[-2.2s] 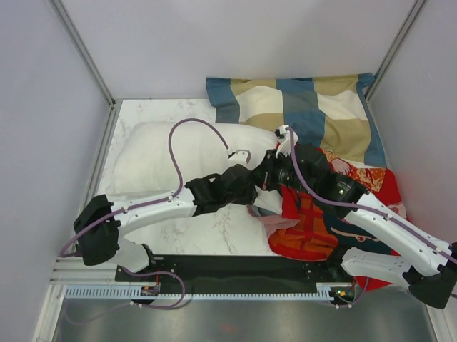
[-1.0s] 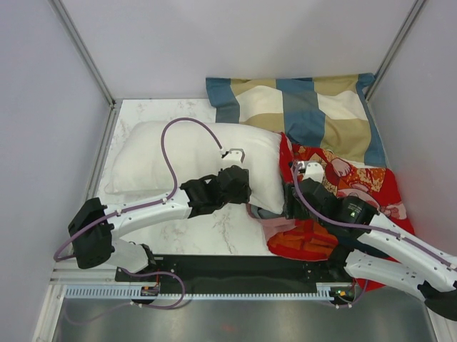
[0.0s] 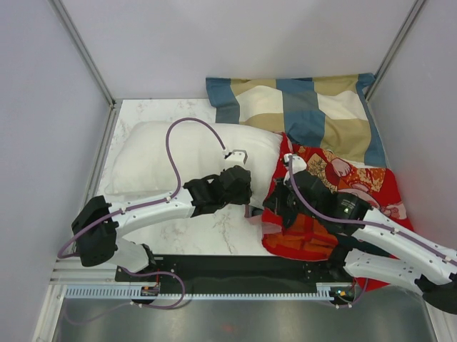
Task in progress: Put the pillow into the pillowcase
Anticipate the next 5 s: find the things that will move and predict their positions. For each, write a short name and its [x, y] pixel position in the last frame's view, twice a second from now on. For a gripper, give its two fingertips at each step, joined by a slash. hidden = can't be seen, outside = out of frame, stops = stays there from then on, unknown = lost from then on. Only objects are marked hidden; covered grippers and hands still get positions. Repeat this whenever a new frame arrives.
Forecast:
white pillow: [199, 163] [195, 163] [194, 162] [194, 162] [195, 163] [197, 165] [201, 172] [202, 182] [202, 192] [201, 199] [198, 198]
red printed pillowcase: [338, 215] [333, 215] [329, 215] [328, 215] [328, 215] [328, 216] [332, 217] [336, 217] [339, 216] stops
robot's left gripper: [241, 191]/[250, 192] [219, 206]/[235, 207] [184, 186]/[209, 183] [207, 138]/[234, 138] [222, 147]/[228, 147] [229, 152]/[229, 152] [230, 156]/[230, 156] [248, 184]/[248, 184] [244, 186]/[244, 186] [233, 171]/[237, 172] [181, 176]/[205, 175]
robot's right gripper: [265, 203]/[265, 203] [240, 188]/[240, 188] [248, 176]/[261, 174] [281, 152]/[298, 154] [280, 148]/[295, 150] [281, 144]/[295, 146] [287, 144]/[287, 144] [263, 141]/[263, 141] [255, 162]/[255, 162] [241, 147]/[253, 147] [268, 160]/[286, 159]

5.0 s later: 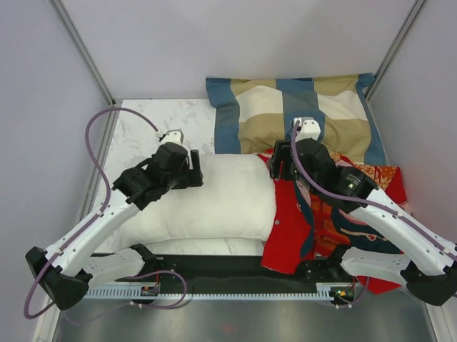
white pillow: [198, 198] [198, 197] [198, 195] [191, 187] [193, 192] [196, 198] [197, 197] [202, 184] [205, 185] [201, 208] [202, 208]
red printed pillowcase: [341, 217] [340, 217] [337, 215] [324, 211] [319, 208] [318, 207] [318, 207] [299, 218] [273, 239] [271, 251] [270, 248]
robot's left gripper: [177, 177]/[201, 176] [187, 183]/[189, 183] [196, 175]/[196, 175] [205, 158]/[205, 158] [190, 184]/[208, 183] [152, 184]/[174, 174] [171, 185]/[173, 184] [191, 169]/[191, 169] [199, 153]/[199, 153] [168, 173]/[189, 164] [178, 177]/[179, 176]
robot's right gripper: [269, 162]/[287, 161] [278, 184]/[281, 183] [250, 171]/[250, 171] [215, 153]/[215, 153] [226, 174]/[242, 169] [232, 219]/[249, 208] [246, 220]/[250, 218] [203, 191]/[203, 191] [207, 187]/[208, 186] [219, 219]/[239, 202] [235, 216]/[242, 211]

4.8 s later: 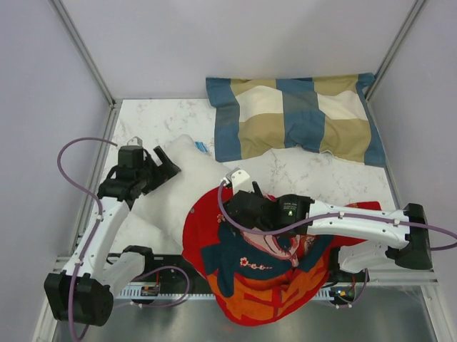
white pillow: [200, 209] [203, 180] [205, 110] [270, 144] [268, 168] [248, 179] [248, 217] [248, 244] [247, 244] [247, 243] [245, 238]
red printed pillowcase: [270, 251] [258, 236] [229, 207] [239, 188] [236, 184] [238, 185] [235, 187] [232, 189] [232, 189] [231, 188] [226, 186]
robot's left gripper: [160, 183]/[178, 170] [186, 164]/[186, 164] [210, 113]/[210, 113] [294, 206]/[294, 206] [275, 218]/[300, 241] [210, 186]/[227, 206] [192, 165]/[215, 182] [222, 172]/[250, 189] [222, 148]/[249, 159] [222, 141]/[222, 141] [206, 138]/[206, 138]
robot's right gripper: [231, 220]/[249, 207] [225, 201]/[225, 201] [204, 154]/[206, 153] [304, 162]/[319, 173] [341, 171]/[358, 190] [329, 170]/[343, 184] [298, 179]/[311, 184] [290, 180]/[300, 184] [278, 190]/[292, 193] [266, 191]/[280, 186] [216, 234]/[236, 215]

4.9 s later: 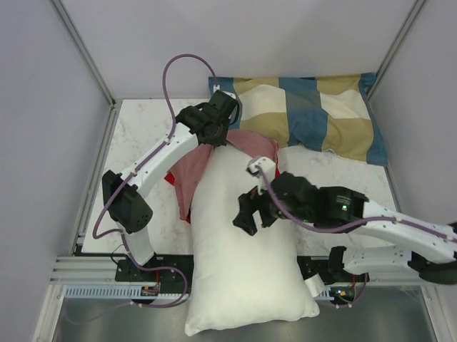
white pillow: [246, 241] [242, 231] [237, 216] [233, 191] [261, 196] [262, 194] [266, 152] [278, 117] [292, 139] [281, 181] [275, 203]
red printed pillowcase: [228, 187] [219, 184] [203, 179] [170, 175] [180, 201] [181, 199] [182, 178] [165, 157] [159, 172] [166, 178] [170, 182]
robot's left gripper: [215, 141]/[215, 141] [202, 143]/[202, 143] [207, 144]/[207, 144] [197, 155]/[197, 155] [210, 171]/[210, 171] [214, 172]/[214, 172] [220, 128]/[220, 128] [228, 84]/[228, 84] [253, 107]/[253, 107] [267, 164]/[267, 164] [234, 141]/[252, 150]
robot's right gripper: [235, 221]/[252, 206] [230, 276]/[254, 253] [265, 232]/[265, 232] [252, 191]/[266, 183] [286, 172]/[310, 173] [266, 191]/[274, 188] [265, 129]/[265, 129] [240, 105]/[240, 105] [269, 139]/[269, 139] [269, 183]/[269, 183] [270, 174]/[290, 169]

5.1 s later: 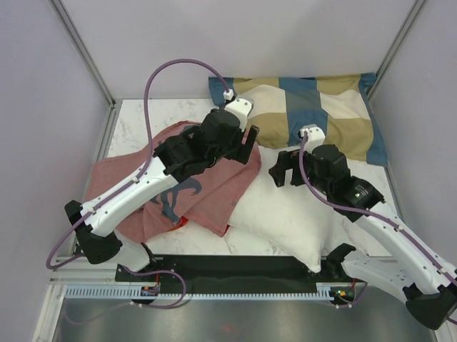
white pillow: [275, 203] [275, 203] [275, 205] [277, 206] [274, 195] [274, 189] [274, 189] [273, 188] [271, 187] [269, 185] [270, 181]
red printed pillowcase: [170, 182] [170, 182] [168, 181] [168, 176] [171, 156] [174, 147] [175, 146] [175, 146] [175, 145] [175, 146] [174, 151]
robot's left gripper: [226, 136]/[250, 147] [248, 131]/[269, 142] [241, 146]/[241, 146] [266, 142]/[266, 142] [272, 152]/[275, 154] [219, 175]/[241, 187] [202, 194]/[222, 200] [219, 190]/[225, 192] [212, 190]/[213, 190] [197, 187]/[205, 189] [222, 191]/[222, 191]
robot's right gripper: [271, 171]/[294, 165] [270, 178]/[292, 174] [276, 181]/[276, 181] [258, 188]/[258, 188] [260, 169]/[260, 169] [282, 165]/[285, 165] [277, 172]/[295, 171] [273, 193]/[293, 188] [280, 190]/[280, 190] [283, 183]/[283, 183] [273, 185]/[273, 185]

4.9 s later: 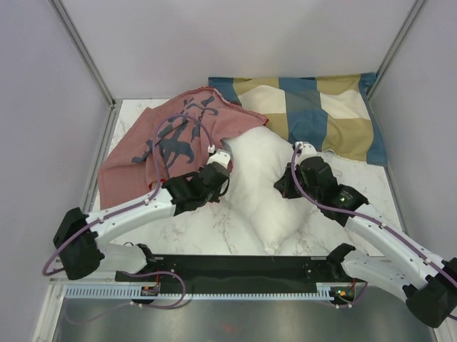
white pillow: [269, 185] [275, 157] [270, 185] [271, 182] [258, 173] [258, 160] [352, 99] [231, 126] [204, 185] [180, 161] [178, 150]
red printed pillowcase: [175, 147] [166, 178] [161, 213] [163, 212] [163, 210] [163, 203] [242, 183] [203, 215] [193, 231] [194, 226] [195, 226]
robot's left gripper: [214, 189]/[214, 189] [260, 219]/[260, 219] [224, 199]/[224, 199] [214, 181]/[214, 181] [210, 175]/[210, 175] [235, 165]/[235, 165] [260, 105]/[260, 105] [205, 158]/[205, 158] [158, 187]/[158, 187] [145, 196]/[145, 196] [145, 199]/[145, 199]
robot's right gripper: [276, 185]/[276, 185] [262, 134]/[262, 134] [263, 166]/[263, 166] [286, 167]/[310, 168] [304, 183]/[329, 189] [297, 144]/[297, 144] [351, 54]/[351, 54] [214, 163]/[214, 163] [176, 246]/[176, 246] [154, 305]/[159, 276] [210, 168]/[233, 152]

